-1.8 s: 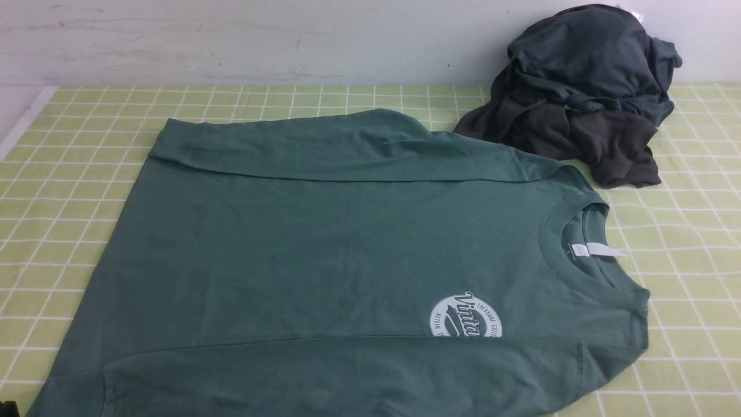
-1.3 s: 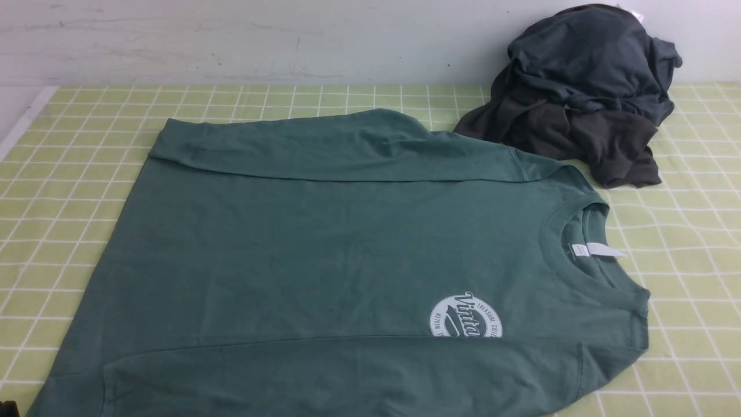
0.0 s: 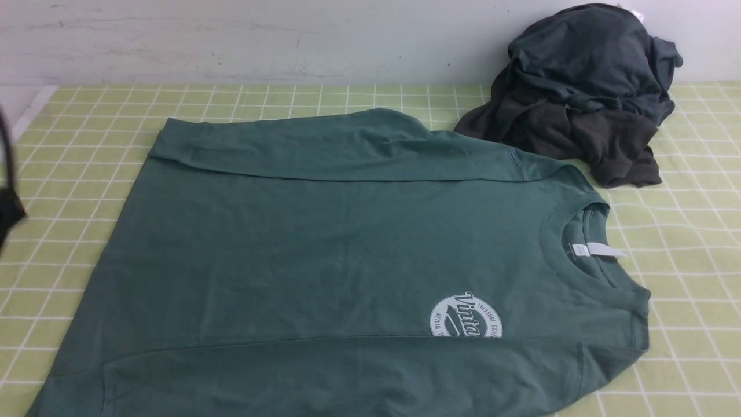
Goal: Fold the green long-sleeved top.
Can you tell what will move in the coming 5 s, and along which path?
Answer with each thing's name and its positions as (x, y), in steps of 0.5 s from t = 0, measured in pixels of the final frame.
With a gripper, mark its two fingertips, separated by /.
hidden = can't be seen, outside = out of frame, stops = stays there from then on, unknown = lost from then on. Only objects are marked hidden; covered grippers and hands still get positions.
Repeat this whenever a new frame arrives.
robot's left gripper: outside (60, 383)/(69, 382) (47, 403)/(86, 394) (63, 372)/(64, 371) (42, 388)/(85, 379) (59, 392)/(73, 389) (40, 310)/(40, 310) (61, 172)/(61, 172) (95, 160)/(119, 157) (136, 140)/(162, 134) (161, 144)/(185, 137)
robot's right gripper: outside (563, 374)/(563, 374) (532, 383)/(532, 383) (530, 382)/(530, 382) (526, 385)/(526, 385) (522, 387)/(522, 387) (518, 389)/(518, 389) (515, 387)/(515, 387) (515, 386)/(515, 386) (508, 378)/(508, 378) (506, 395)/(506, 395)

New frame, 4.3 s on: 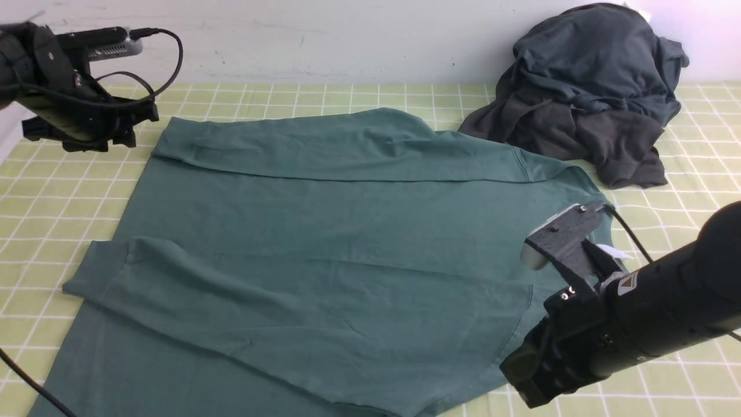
robot's left gripper: (113, 143)/(136, 139) (161, 140)/(186, 132) (149, 148)/(174, 140) (174, 141)/(175, 141) (156, 128)/(163, 127) (160, 146)/(177, 146) (145, 141)/(146, 141) (124, 178)/(125, 178) (94, 277)/(99, 278) (74, 326)/(115, 345) (56, 407)/outside
robot's right gripper: (511, 371)/(511, 371) (507, 394)/(507, 394) (506, 395)/(506, 395) (504, 396)/(504, 396) (500, 398)/(500, 398) (499, 398)/(499, 398) (499, 397)/(499, 397) (506, 410)/(506, 410) (508, 408)/(508, 408) outside (521, 408)/(521, 408)

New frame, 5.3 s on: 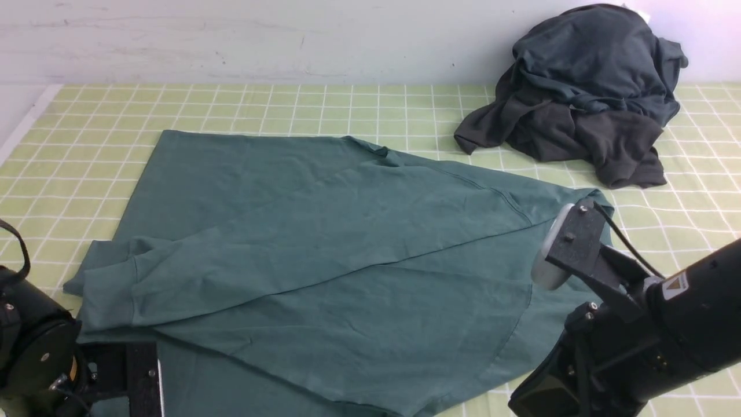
robot's left gripper: (65, 413)/outside (63, 410)/outside outside outside (88, 377)/(90, 379) (72, 375)/(74, 376) (81, 373)/(83, 375) (57, 337)/(60, 339) (91, 369)/(98, 374) (105, 397)/outside outside
robot's right gripper: (520, 407)/(520, 407) (519, 402)/(519, 402) (517, 403)/(517, 403) (517, 414)/(517, 414) (512, 405)/(512, 405) (529, 332)/(529, 312) (552, 356)/(545, 331) (564, 317)/(564, 315) (568, 312)/(568, 310) (555, 309)/(555, 307) (551, 306)/(552, 304)

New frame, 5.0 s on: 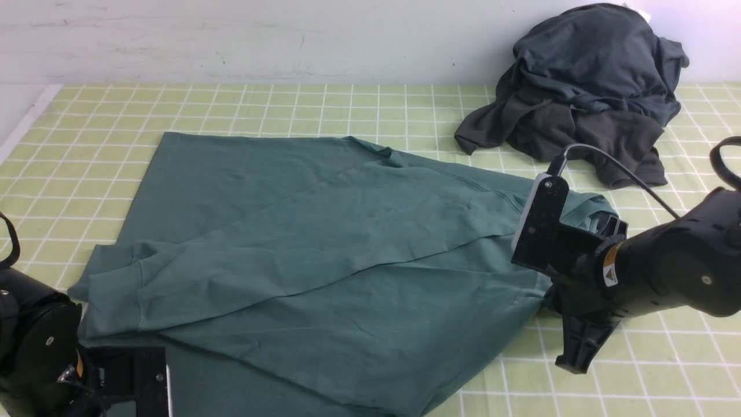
green long-sleeved top: (314, 277) (329, 247) (343, 218) (356, 194) (359, 189) (361, 190) (363, 189) (365, 187) stops
robot's left gripper: outside (69, 396)/(69, 396) (114, 181)/(114, 181) (183, 95)/(184, 95) (166, 97)/(185, 103) (114, 40)/(123, 42) (214, 162)/(214, 162) (218, 169)/(218, 169) (261, 206)/(261, 206) (267, 210)/(267, 210) (200, 229)/(200, 229)
robot's right gripper: (552, 306)/(552, 304) (553, 308)/(554, 307) (574, 229)/(575, 227) (547, 139)/(547, 138) (529, 136)/(537, 127) (496, 110)/(510, 103) (415, 162)/(415, 162) (475, 42)/(488, 42) (419, 170)/(419, 170) (465, 71)/(472, 71) (543, 193)/(543, 193)

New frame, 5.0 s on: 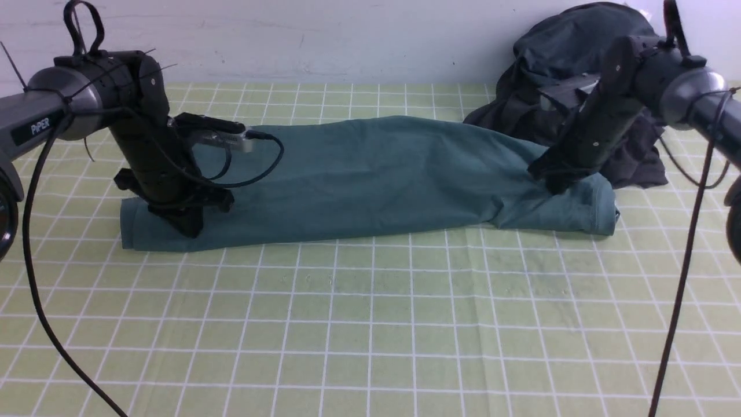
green long-sleeved top: (366, 183) (366, 183) (366, 183) (366, 183) (359, 181) (372, 184) (386, 188) (399, 191) (398, 192) (390, 192) (387, 192)
robot's left gripper: (192, 232)/(192, 232) (84, 146)/(84, 146) outside outside outside outside (27, 265)/(27, 265) (54, 282)/(54, 282) (54, 280)/(54, 280) (58, 271)/(59, 271) (47, 265)/(48, 265)
robot's right gripper: (554, 192)/(555, 192) (646, 106)/(646, 106) (634, 196)/(639, 197) (581, 211)/(617, 222) (582, 168)/(584, 168) (733, 74)/(736, 73) (470, 84)/(472, 83) (339, 137)/(349, 134) (332, 102)/(354, 92) (288, 208)/(288, 208) (310, 12)/(310, 12)

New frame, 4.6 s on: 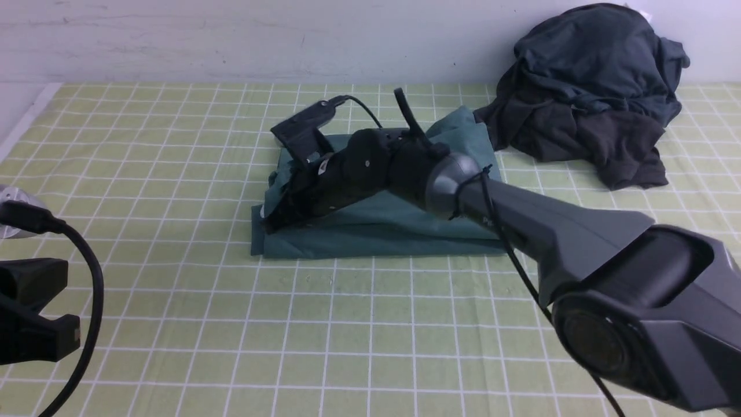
robot's left gripper: (58, 271)/(59, 271) (36, 259)/(36, 259) outside outside (5, 296)/(5, 296) (5, 296)/(5, 296) (6, 297)/(6, 297) (6, 297)/(6, 297) (13, 335)/(13, 335) outside outside
robot's right gripper: (277, 206)/(277, 206) outside outside outside outside outside outside stops

